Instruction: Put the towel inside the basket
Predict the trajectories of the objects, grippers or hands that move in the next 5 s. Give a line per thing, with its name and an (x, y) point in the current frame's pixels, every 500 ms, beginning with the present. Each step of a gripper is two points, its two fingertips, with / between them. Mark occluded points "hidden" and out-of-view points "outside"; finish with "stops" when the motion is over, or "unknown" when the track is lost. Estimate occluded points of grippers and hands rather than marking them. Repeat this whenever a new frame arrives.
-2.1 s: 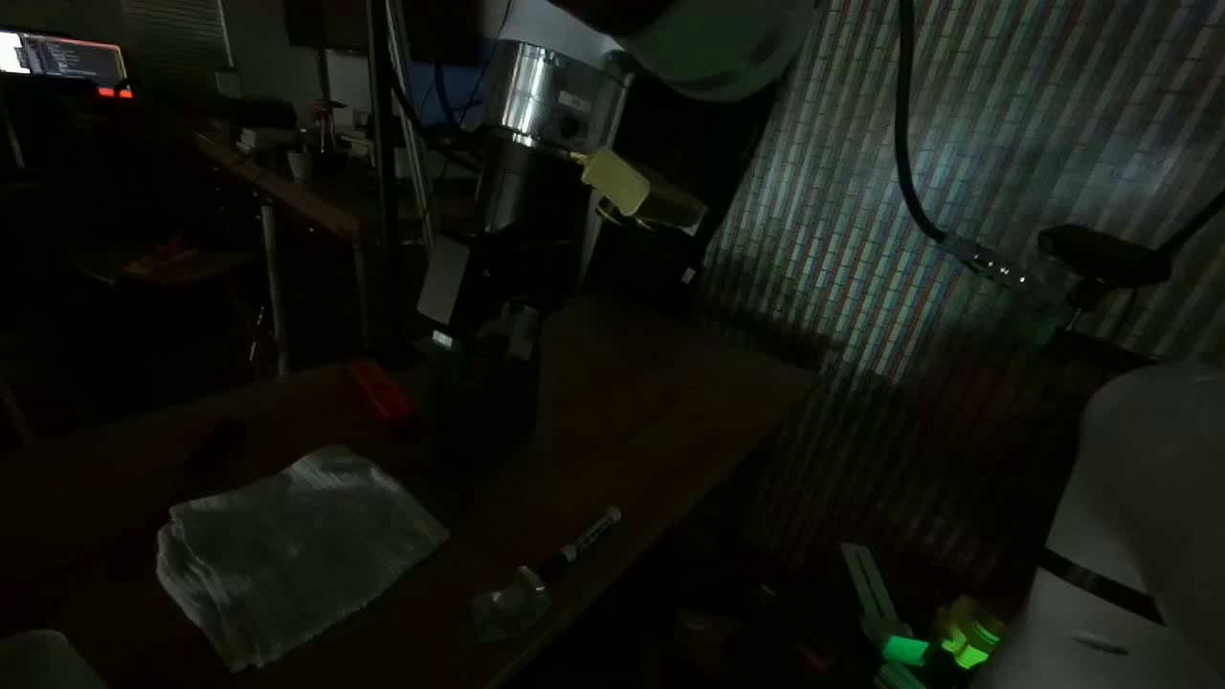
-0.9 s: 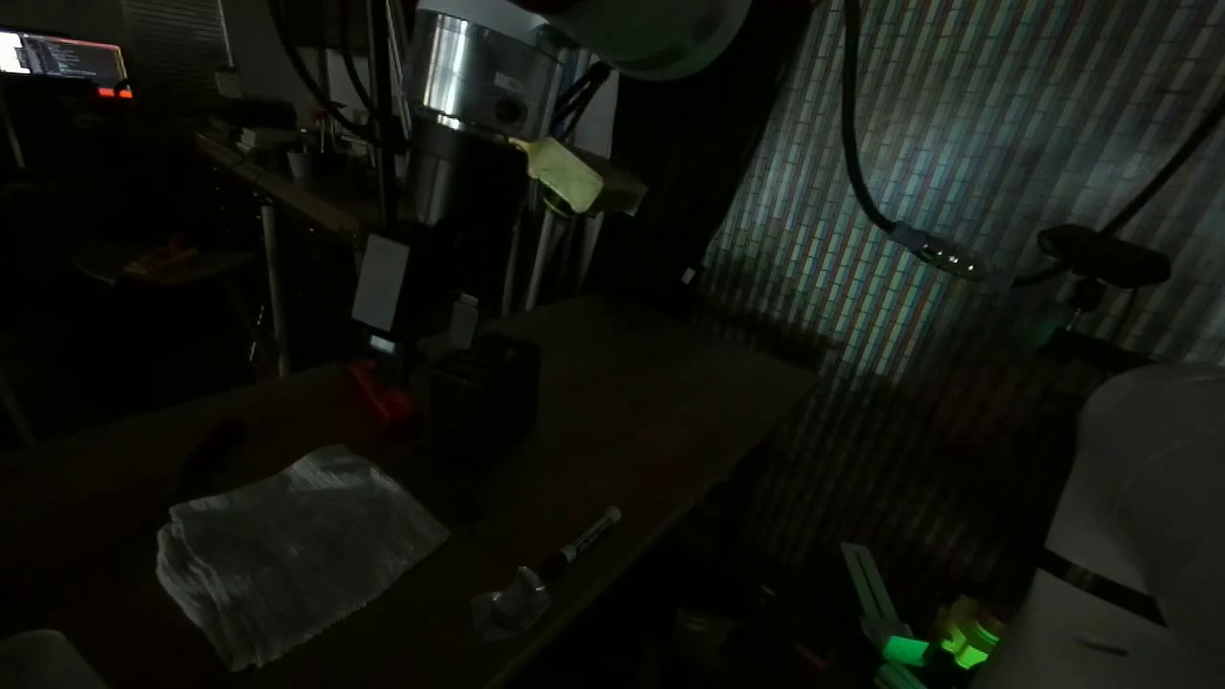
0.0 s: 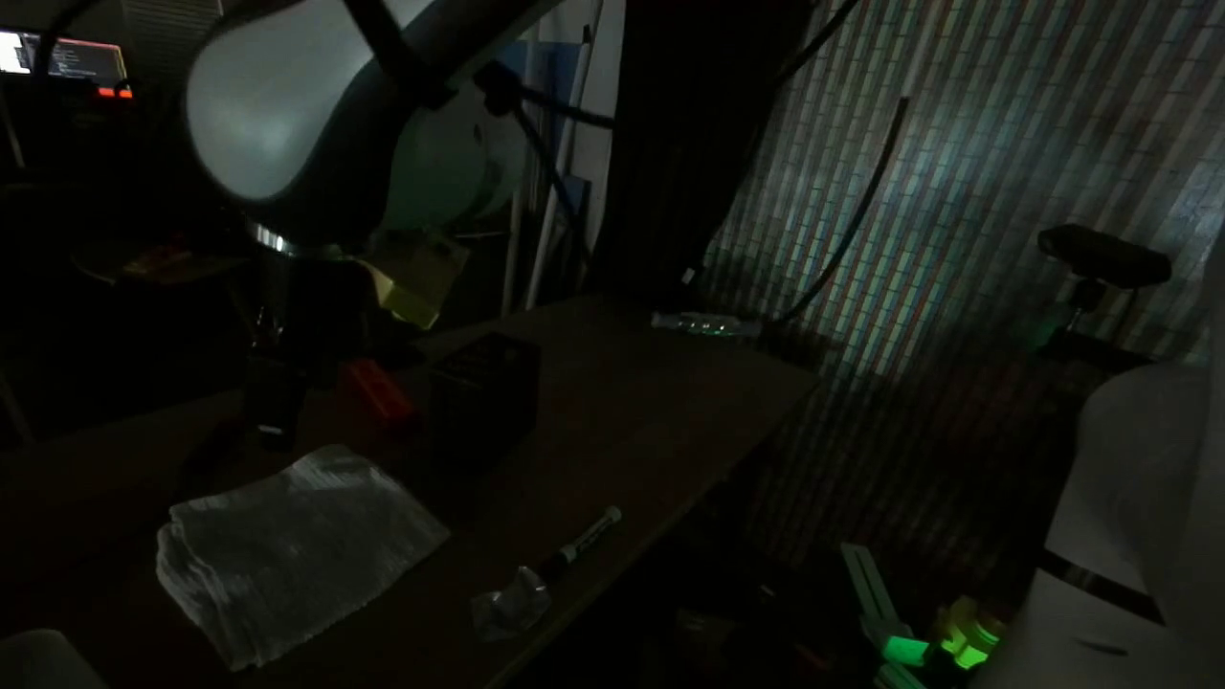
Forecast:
white towel: (297, 553) (297, 553) (298, 548) (308, 547) (323, 540) (351, 494) (431, 397) (494, 325) (488, 352) (482, 374) (481, 375)
black robot gripper: (274, 455)/(325, 421) (254, 537)/(277, 493) (249, 560)/(265, 532) (256, 548)/(267, 533) (266, 515)/(277, 504) (291, 441)/(303, 432) (378, 350)/(390, 343) (447, 289)/(458, 283) (442, 344)/(454, 337) (435, 389)/(451, 380) (422, 378)/(456, 364)

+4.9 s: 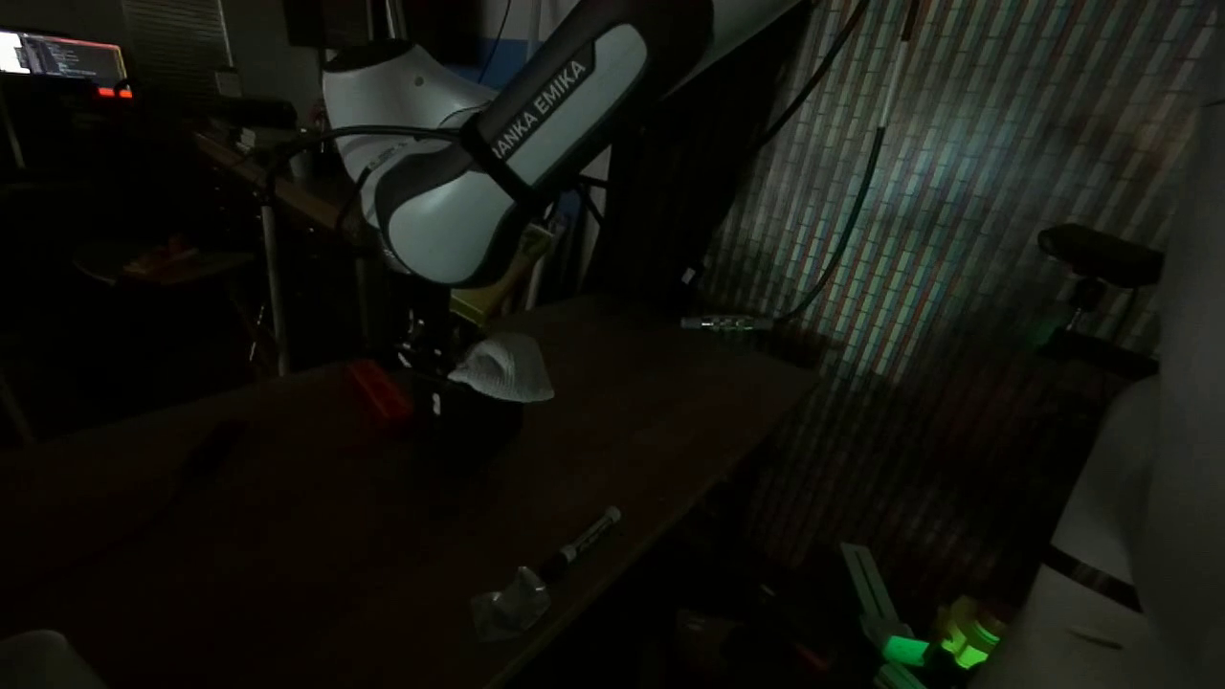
white towel: (482, 377) (477, 370) (477, 369) (477, 370) (468, 375) (451, 383) (433, 398) stops
black basket: (469, 410) (469, 410) (469, 410) (469, 410) (464, 409) (454, 408) (440, 411) stops
black robot gripper: (425, 389)/(456, 375) (412, 347)/(456, 332) (416, 336)/(458, 324) (421, 340)/(456, 328) (424, 366)/(448, 356) (422, 402)/(437, 394) (411, 429)/(425, 422) (406, 412)/(420, 405) (406, 359)/(420, 354) (428, 347)/(441, 341) (441, 349)/(454, 344)

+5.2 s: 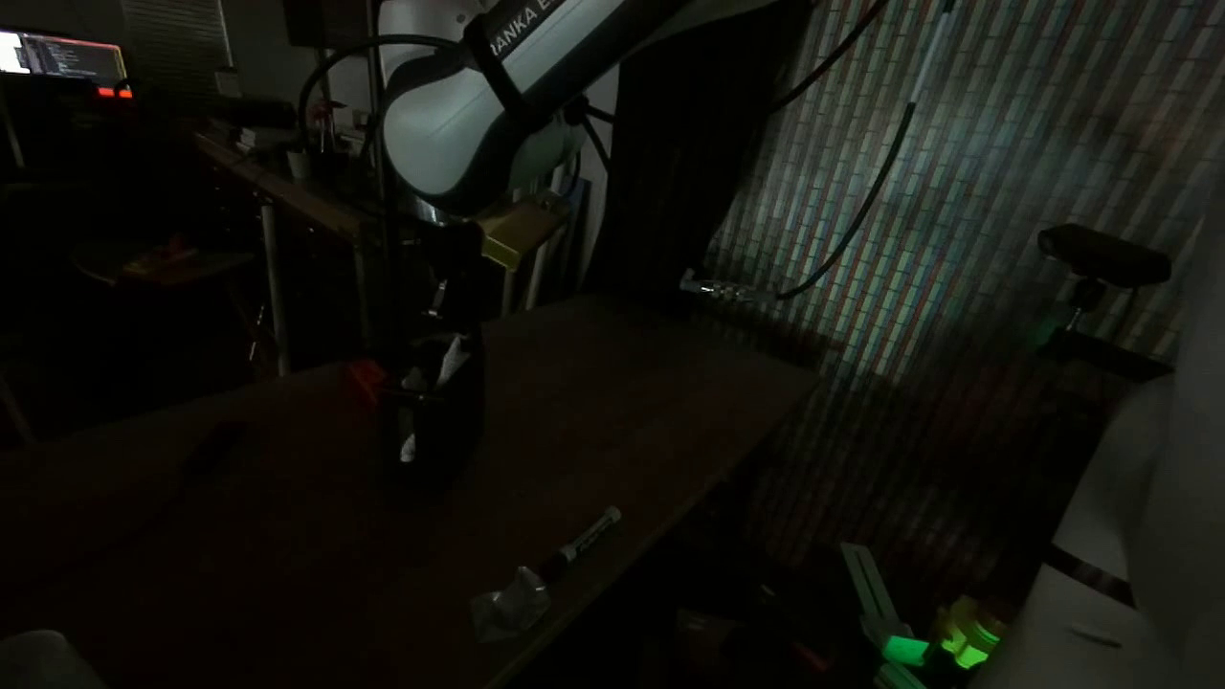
white towel: (429, 394) (423, 397) (413, 398) (402, 398) (398, 398) (397, 405) (393, 413) stops
black basket: (433, 413) (427, 415) (417, 415) (407, 417) (404, 417) (404, 417) (401, 419) stops
black robot gripper: (446, 350)/(459, 344) (432, 356)/(445, 351) (419, 358)/(432, 352) (406, 359)/(420, 354) (396, 356)/(410, 350) (392, 369)/(405, 363) (385, 392)/(399, 386) (378, 417)/(391, 411) (370, 413)/(391, 404) (354, 377)/(390, 365) (340, 359)/(386, 347)

